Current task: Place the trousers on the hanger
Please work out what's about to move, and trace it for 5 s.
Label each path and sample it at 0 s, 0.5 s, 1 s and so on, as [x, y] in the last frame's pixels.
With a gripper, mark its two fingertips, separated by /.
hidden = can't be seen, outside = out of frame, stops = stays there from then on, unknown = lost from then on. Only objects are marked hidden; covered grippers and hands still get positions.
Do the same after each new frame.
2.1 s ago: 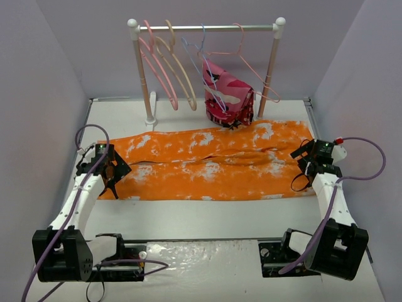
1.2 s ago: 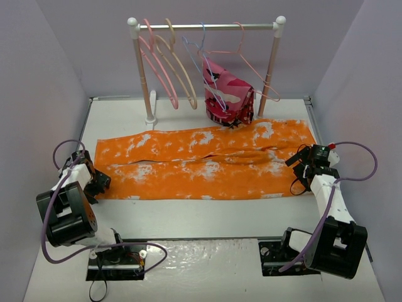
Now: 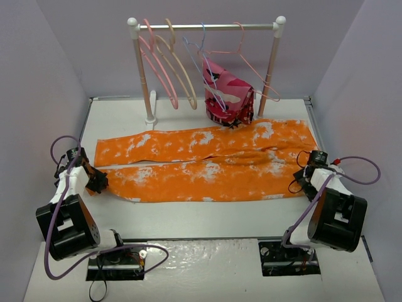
orange tie-dye trousers: [212, 164] [214, 164] [212, 157] [206, 153] [209, 163] [215, 165] [220, 165] [225, 165] [229, 164] [231, 163] [233, 160]
robot's left gripper: [105, 186]/[106, 185] [105, 187]/[106, 186] [95, 170]/[96, 169] [80, 162]/[80, 161] [74, 166]/[74, 165] [83, 165]/[84, 164] [78, 162]/[79, 161] [91, 146]/[92, 146] [98, 149]/[99, 148] [101, 140]/[103, 140] [100, 137]/[107, 133]
robot's right gripper: [300, 183]/[310, 200] [314, 182]/[319, 191] [317, 184]/[317, 186] [332, 161]/[333, 163] [341, 166]/[343, 167] [332, 167]/[333, 168] [333, 169]/[334, 171] [330, 166]/[332, 167] [328, 158]/[329, 159] [327, 156]/[328, 157] [329, 146]/[330, 147]

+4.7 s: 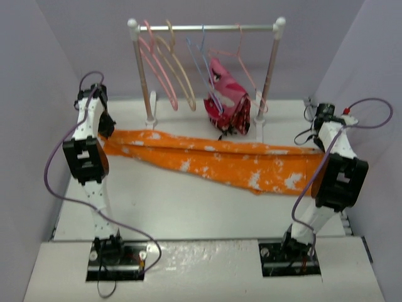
robot's left gripper: [105, 138]/[107, 137] [101, 130]/[109, 126] [103, 148]/[111, 143] [110, 159]/[116, 156] [99, 174]/[100, 173] [99, 168]/[105, 164] [105, 153]/[113, 148] [108, 155]/[109, 155] [96, 180]/[98, 180] [87, 161]/[98, 156] [103, 174]/[112, 167]
robot's right gripper: [327, 151]/[328, 152] [326, 138]/[331, 142] [311, 124]/[327, 137] [269, 161]/[284, 170] [264, 173]/[280, 182] [265, 172]/[282, 181] [259, 171]/[276, 179] [258, 171]/[275, 179] [258, 173]/[275, 181] [252, 167]/[270, 172] [250, 166]/[268, 170]

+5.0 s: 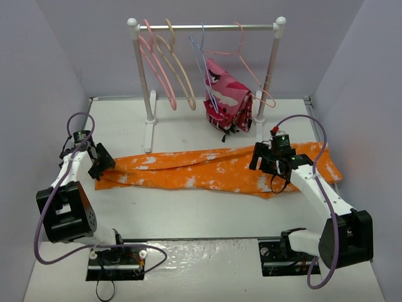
orange tie-dye trousers: [231, 169] [228, 168] [227, 167] [227, 168] [227, 168] [227, 168] [228, 168] [228, 168] [228, 169] [229, 175] [229, 178]
robot's left gripper: [102, 174]/[112, 167] [108, 153]/[116, 146] [115, 143]/[122, 136] [96, 166]/[100, 160] [101, 171]/[105, 166] [102, 167]/[103, 167] [94, 166]/[95, 165] [99, 179]/[105, 174] [106, 171]/[112, 167] [102, 177]/[106, 174] [102, 176]/[108, 172]
robot's right gripper: [250, 166]/[268, 170] [250, 167]/[267, 171] [249, 167]/[267, 171] [247, 167]/[264, 170] [246, 167]/[264, 170] [246, 168]/[263, 171] [246, 168]/[263, 171] [245, 169]/[262, 171] [245, 172]/[259, 175] [245, 184]/[260, 188] [205, 170]/[218, 164]

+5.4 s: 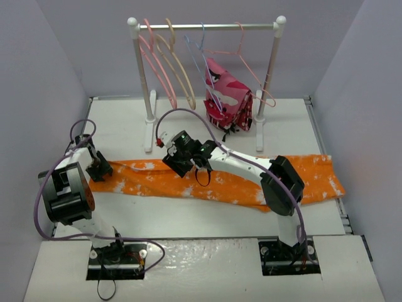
robot's right gripper: [177, 172]/[184, 161] [168, 174]/[172, 166] [169, 167]/[170, 166] [171, 160]/[172, 159] [174, 160]/[177, 155] [194, 155]/[199, 148] [193, 164]/[197, 158] [197, 165]/[198, 164] [200, 159]/[203, 155] [244, 144]/[258, 142] [305, 143]/[317, 152]

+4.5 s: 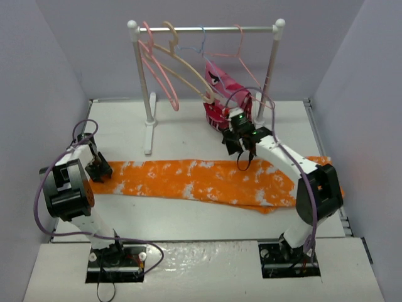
robot's left gripper: [103, 180]/[108, 176] [103, 179]/[109, 176] [104, 179]/[109, 176] [104, 179]/[110, 175] [105, 178]/[111, 175] [109, 170]/[118, 165] [114, 175]/[123, 169] [107, 175]/[116, 168] [81, 171]/[98, 160] [87, 173]/[105, 165] [95, 173]/[109, 170]
robot's right gripper: [232, 148]/[244, 143] [303, 141]/[317, 150] [302, 152]/[313, 161] [310, 157]/[312, 159] [314, 156]/[316, 158] [305, 144]/[315, 153] [284, 177]/[293, 186] [286, 169]/[297, 182] [269, 147]/[288, 157] [257, 155]/[278, 160] [256, 156]/[277, 160]

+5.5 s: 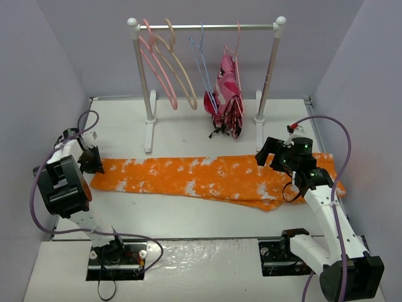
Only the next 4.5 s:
orange tie-dye trousers: [229, 178] [215, 176] [201, 173] [188, 171] [202, 171] [210, 172] [214, 173] stops
robot's left gripper: [102, 173]/[104, 172] [95, 139]/[96, 138] [57, 119]/[59, 118] [107, 131]/[108, 130] [185, 137]/[185, 136] [228, 139]/[229, 139] [241, 150]/[242, 150] [246, 161]/[258, 157] [217, 164]/[232, 165] [159, 177]/[175, 176]
robot's right gripper: [256, 156]/[277, 161] [253, 144]/[273, 149] [254, 139]/[274, 144] [254, 140]/[274, 145] [254, 141]/[275, 145] [267, 127]/[292, 129] [270, 128]/[296, 129] [266, 136]/[291, 138] [263, 151]/[281, 156] [256, 168]/[270, 173]

